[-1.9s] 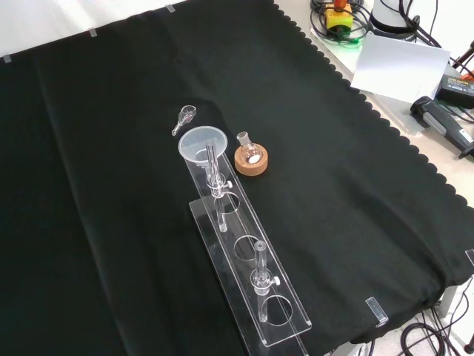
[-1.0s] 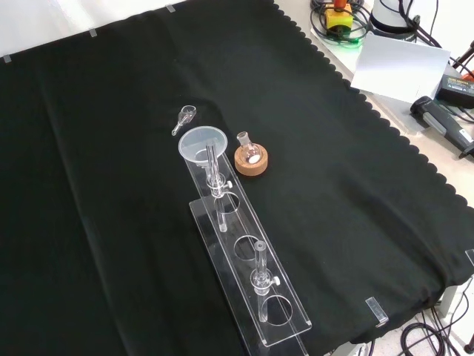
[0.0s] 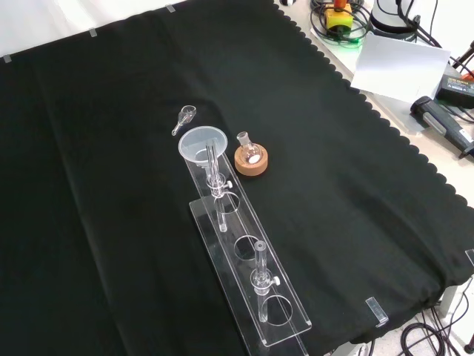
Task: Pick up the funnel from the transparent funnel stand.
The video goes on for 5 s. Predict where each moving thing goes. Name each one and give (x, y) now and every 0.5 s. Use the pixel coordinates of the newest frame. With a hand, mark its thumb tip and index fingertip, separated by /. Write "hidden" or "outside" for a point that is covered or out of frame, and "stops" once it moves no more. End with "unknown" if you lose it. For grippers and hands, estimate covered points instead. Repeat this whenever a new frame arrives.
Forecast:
white five-fingered robot hand: (287, 4)/(196, 0) (282, 47)/(190, 22) (275, 84)/(183, 67) (268, 113)/(177, 99) (258, 137)/(171, 127) (251, 148)/(167, 140) (247, 150)/(164, 142) (235, 153)/(156, 145) (229, 156)/(149, 148) (228, 154)/(150, 147) (238, 145)/(157, 140)

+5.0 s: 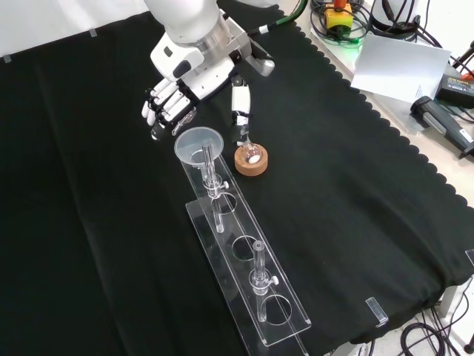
translucent plastic funnel: (199, 152) (199, 152) (199, 152) (199, 152) (200, 152) (200, 152) (201, 152) (200, 144) (198, 133) (196, 121) (196, 99)
white five-fingered robot hand: (238, 145)/(157, 140) (242, 149)/(162, 147) (241, 154)/(163, 153) (239, 159)/(162, 157) (236, 160)/(164, 158) (233, 161)/(165, 159) (232, 160)/(167, 157) (232, 153)/(166, 148) (231, 142)/(164, 134) (230, 131)/(161, 121) (231, 108)/(160, 101)

